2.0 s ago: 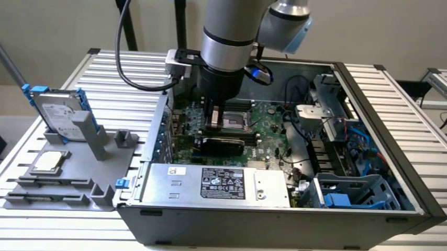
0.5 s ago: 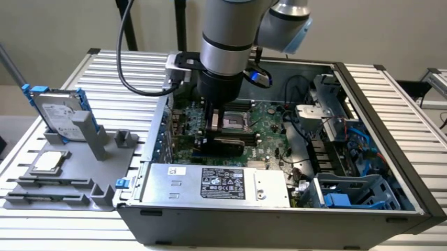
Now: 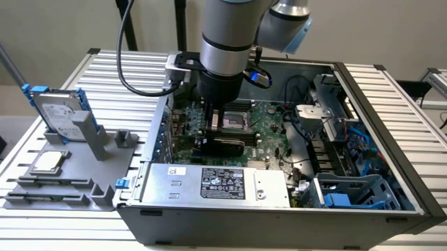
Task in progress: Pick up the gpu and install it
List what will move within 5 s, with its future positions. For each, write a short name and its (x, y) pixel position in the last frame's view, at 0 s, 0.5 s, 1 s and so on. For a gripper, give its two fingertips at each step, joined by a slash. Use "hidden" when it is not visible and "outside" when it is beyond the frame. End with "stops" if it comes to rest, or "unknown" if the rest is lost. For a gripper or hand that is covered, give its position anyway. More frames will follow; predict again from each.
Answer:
gripper: (210, 138)/(210, 138) (210, 136)/(210, 137) (210, 133)/(210, 133) (206, 133)/(206, 133) (200, 132)/(200, 132) (194, 132)/(194, 132) (190, 132)/(190, 132) (186, 133)/(186, 133) (182, 134)/(182, 134) (179, 132)/(179, 132) (177, 130)/(177, 130)

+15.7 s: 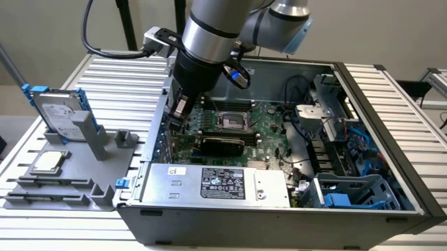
gripper: (176, 129)/(176, 129) (176, 129)/(176, 129) (176, 129)/(175, 129) (176, 128)/(176, 128) (175, 127)/(175, 127) (175, 126)/(175, 127) (174, 127)/(174, 127) (174, 127)/(174, 128) (174, 126)/(174, 127) (177, 124)/(177, 124) (185, 125)/(185, 126)

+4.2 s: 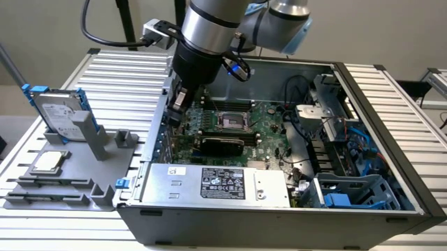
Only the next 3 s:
gripper: (175, 125)/(175, 126) (180, 124)/(180, 124) (189, 126)/(189, 126) (198, 127)/(197, 128) (206, 128)/(206, 128) (210, 128)/(210, 128) (210, 128)/(210, 128)

